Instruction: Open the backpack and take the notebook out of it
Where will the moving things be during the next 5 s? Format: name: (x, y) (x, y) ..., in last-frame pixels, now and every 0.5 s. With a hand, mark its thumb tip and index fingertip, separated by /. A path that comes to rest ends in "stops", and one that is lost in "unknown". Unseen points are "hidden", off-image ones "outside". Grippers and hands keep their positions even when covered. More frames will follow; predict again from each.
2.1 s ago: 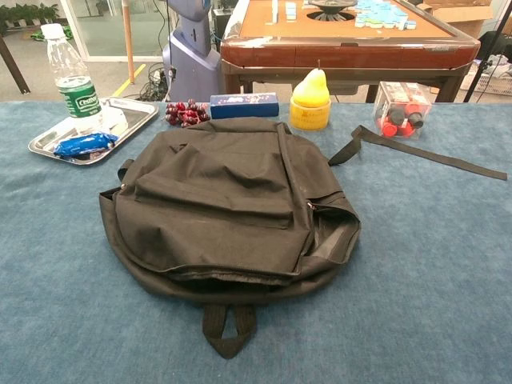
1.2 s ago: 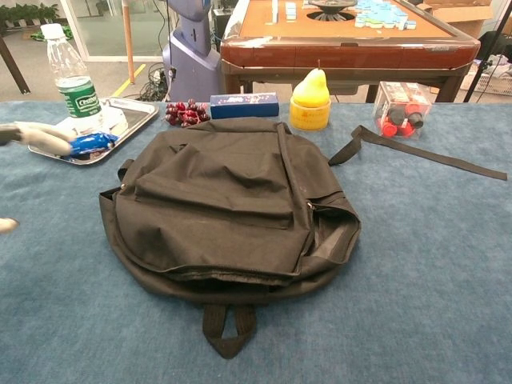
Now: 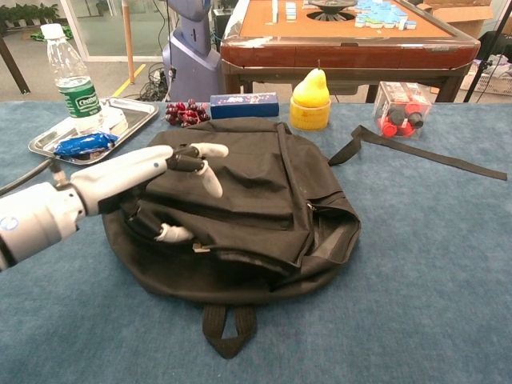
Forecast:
black backpack: (230, 213) (230, 211) (230, 203) (230, 194) (230, 189) (229, 187) (228, 186) (227, 185) (231, 179) stops
left hand: (192, 235)/(220, 195) (198, 190)/(197, 175) (192, 142)/(191, 123) (194, 120)/(192, 99) (193, 110)/(191, 89) (189, 106)/(186, 85) (185, 106)/(182, 85) (181, 106)/(179, 85) (179, 105)/(176, 84) stops
right hand: outside outside outside outside (452, 209)/(416, 182) (341, 227)/(313, 205) (288, 242)/(264, 210) (289, 254)/(263, 219) (320, 249)/(289, 212) (304, 249)/(271, 212) (279, 241)/(246, 204)

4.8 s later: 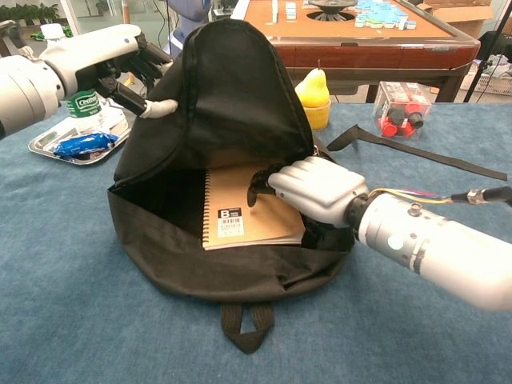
black backpack: (232, 178) (230, 178) (229, 176) (225, 174) (222, 174) (222, 172) (221, 169) (216, 171) (213, 173) (213, 186) (215, 206)
brown spiral notebook: (251, 203) (250, 203) (249, 202) (246, 199) (242, 192) (240, 188) (242, 180) (251, 166) (282, 103) (369, 39) (407, 41)
left hand: (177, 105)/(174, 83) (174, 104)/(171, 82) (174, 104)/(170, 82) (170, 103)/(166, 82) (170, 106)/(167, 84) (170, 102)/(167, 81) (164, 97)/(160, 76) (158, 95)/(154, 75) (149, 100)/(145, 79) (137, 120)/(142, 85) (119, 138)/(146, 95)
right hand: (285, 243)/(250, 206) (271, 238)/(238, 201) (264, 235)/(231, 198) (261, 232)/(234, 205) (257, 226)/(234, 198) (250, 210)/(249, 206) (251, 192)/(251, 190) (267, 156)/(266, 146) (326, 59)/(322, 41) outside outside

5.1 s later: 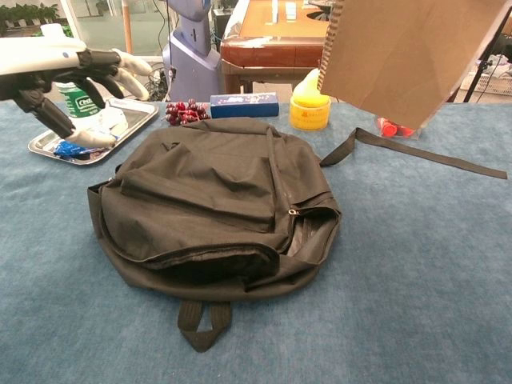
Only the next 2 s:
brown spiral notebook: (412, 44) (371, 82) (334, 130) (309, 199) (304, 214)
left hand: (114, 142)/(146, 97) (78, 125)/(105, 81) (50, 119)/(76, 75) (9, 120)/(33, 74) outside
right hand: outside (402, 31)/(381, 10) (349, 104)/(313, 36) (431, 81)/(402, 18) outside

